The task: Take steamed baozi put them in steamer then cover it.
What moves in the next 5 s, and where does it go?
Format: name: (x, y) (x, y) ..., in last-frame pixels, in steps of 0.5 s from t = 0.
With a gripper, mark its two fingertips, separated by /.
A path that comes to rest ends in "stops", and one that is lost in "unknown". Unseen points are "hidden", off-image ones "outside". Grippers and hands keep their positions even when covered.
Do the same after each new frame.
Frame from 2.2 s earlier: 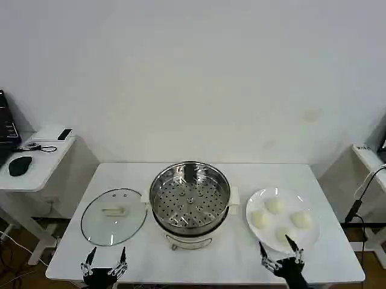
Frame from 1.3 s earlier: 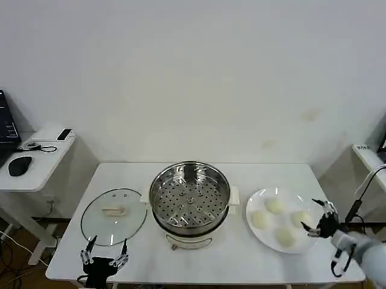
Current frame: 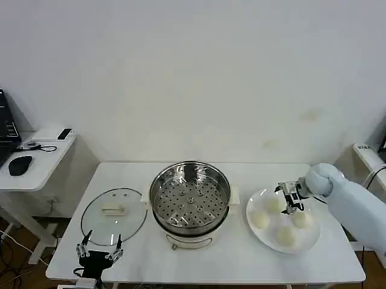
white baozi: (275, 205) (275, 205) (277, 205) (272, 182) (245, 158) (206, 163) (192, 177) (189, 180) stops
robot's left gripper: (96, 228)/(121, 232) (95, 229)/(120, 232) (96, 229)/(121, 232) (97, 230)/(121, 233) (93, 227)/(118, 230) (86, 226)/(111, 228) (78, 226)/(104, 228) (77, 227)/(104, 228) (78, 226)/(104, 228) (86, 221)/(111, 225) (85, 214)/(110, 218)
robot's right gripper: (278, 214)/(273, 196) (277, 215)/(273, 202) (278, 214)/(275, 201) (275, 190)/(271, 177) (241, 159)/(236, 146) (207, 173)/(197, 162) (197, 186)/(184, 179) (198, 187)/(180, 180) (197, 181)/(178, 174) (224, 170)/(210, 154) (267, 204)/(257, 184)

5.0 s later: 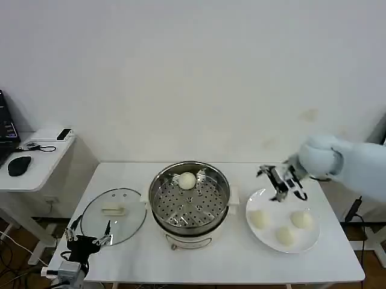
white baozi: (260, 219) (260, 219) (260, 219) (260, 218) (261, 217) (266, 194) (231, 170) (186, 166) (169, 190) (168, 196) (169, 197)
robot's left gripper: (85, 214)/(110, 218) (83, 212)/(108, 216) (79, 215)/(105, 219) (78, 215)/(103, 219) (77, 215)/(102, 219) (81, 212)/(107, 216) (76, 208)/(102, 211) (72, 206)/(99, 209) (70, 205)/(97, 207) (70, 205)/(97, 207) (75, 204)/(102, 207)
robot's right gripper: (267, 204)/(257, 184) (273, 226)/(266, 206) (265, 230)/(259, 211) (260, 230)/(255, 213) (263, 226)/(258, 212) (266, 203)/(261, 188) (232, 165)/(228, 148) (180, 182)/(177, 165) (167, 203)/(165, 187) (167, 210)/(165, 190) (175, 201)/(172, 180)

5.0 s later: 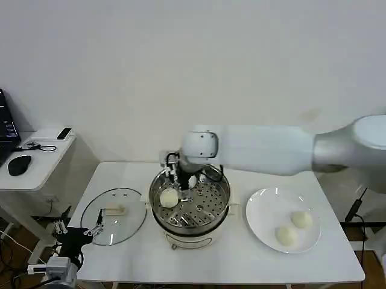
white baozi: (286, 236) (286, 236) (286, 236) (286, 236) (286, 236) (286, 236) (287, 235) (288, 224) (278, 193) (242, 168) (203, 181)
robot's left gripper: (75, 204)/(102, 207) (82, 202)/(108, 206) (88, 205)/(113, 210) (89, 210)/(114, 215) (84, 214)/(109, 218) (83, 215)/(108, 219) (83, 215)/(108, 220) (83, 214)/(108, 219) (83, 213)/(109, 218) (77, 212)/(103, 216) (68, 215)/(95, 217)
robot's right gripper: (175, 201)/(172, 180) (225, 190)/(219, 170) (278, 212)/(271, 191) (299, 236)/(291, 214) (292, 245)/(285, 224) (287, 244)/(282, 226) (287, 243)/(284, 231) (290, 236)/(287, 224) (281, 200)/(278, 188) (242, 168)/(238, 156) (199, 190)/(191, 179)

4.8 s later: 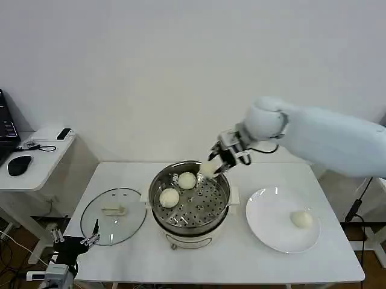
white baozi: (209, 169) (193, 199) (192, 213) stops
white baozi: (302, 219) (302, 219) (302, 219) (302, 219) (302, 219) (302, 219) (302, 219) (302, 219) (300, 219) (300, 219) (294, 203)
robot's left gripper: (71, 213)/(98, 217) (65, 215)/(92, 218) (64, 216)/(92, 218) (64, 216)/(92, 218) (69, 213)/(96, 216) (79, 210)/(104, 214) (82, 210)/(107, 215) (78, 212)/(103, 216) (74, 213)/(100, 217) stops
robot's right gripper: (211, 177)/(205, 165) (196, 208)/(187, 198) (197, 221)/(186, 212) (202, 225)/(184, 211) (205, 204)/(189, 187) (247, 193)/(237, 173) (294, 213)/(287, 192) (307, 224)/(302, 204) (302, 227)/(299, 209) (299, 228)/(296, 213) (302, 222)/(300, 207)

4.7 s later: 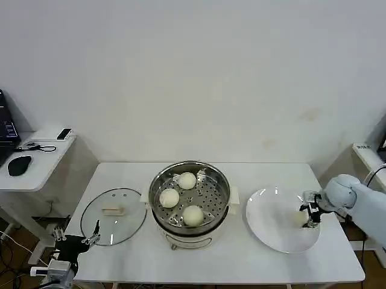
white baozi: (300, 219) (290, 192) (267, 183) (235, 185) (204, 187) (205, 192) stops
robot's left gripper: (74, 213)/(99, 217) (77, 211)/(102, 215) (73, 210)/(99, 214) (70, 212)/(96, 216) (69, 212)/(95, 215) (70, 213)/(96, 216) (71, 212)/(97, 216) (71, 214)/(97, 217) (72, 211)/(97, 217) (80, 207)/(96, 218) (97, 205)/(105, 217)
robot's right gripper: (300, 228)/(298, 213) (295, 209)/(293, 194) (254, 168)/(253, 152) (206, 178)/(205, 161) (201, 198)/(200, 182) (202, 205)/(202, 185) (201, 196)/(202, 177) (196, 166)/(203, 146) (220, 145)/(239, 133) (304, 175)/(330, 176) (338, 203)/(368, 209)

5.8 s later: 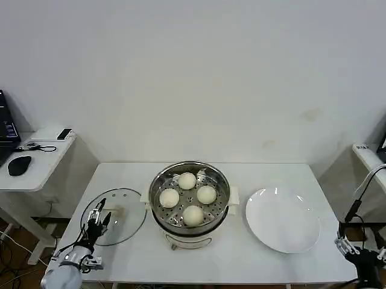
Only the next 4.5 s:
glass lid with cream handle: (114, 217) (114, 217) (114, 216) (114, 215) (107, 214) (97, 206) (89, 193) (112, 191) (142, 191) (161, 191)
robot's left gripper: (109, 201)/(114, 213) (112, 197)/(116, 210) (115, 202)/(115, 202) (114, 203)/(114, 203) (109, 201)/(109, 201) (96, 192)/(96, 192) (88, 177)/(88, 177) (107, 164)/(107, 164) (141, 170)/(141, 170) (161, 173)/(161, 173)
robot's right gripper: (346, 220)/(377, 227) (345, 225)/(376, 232) (343, 227)/(374, 234) (343, 227)/(373, 234) (337, 225)/(367, 231) (330, 224)/(359, 228) (328, 227)/(356, 231) (323, 232)/(351, 235) (308, 229)/(335, 230) (291, 228)/(316, 227)

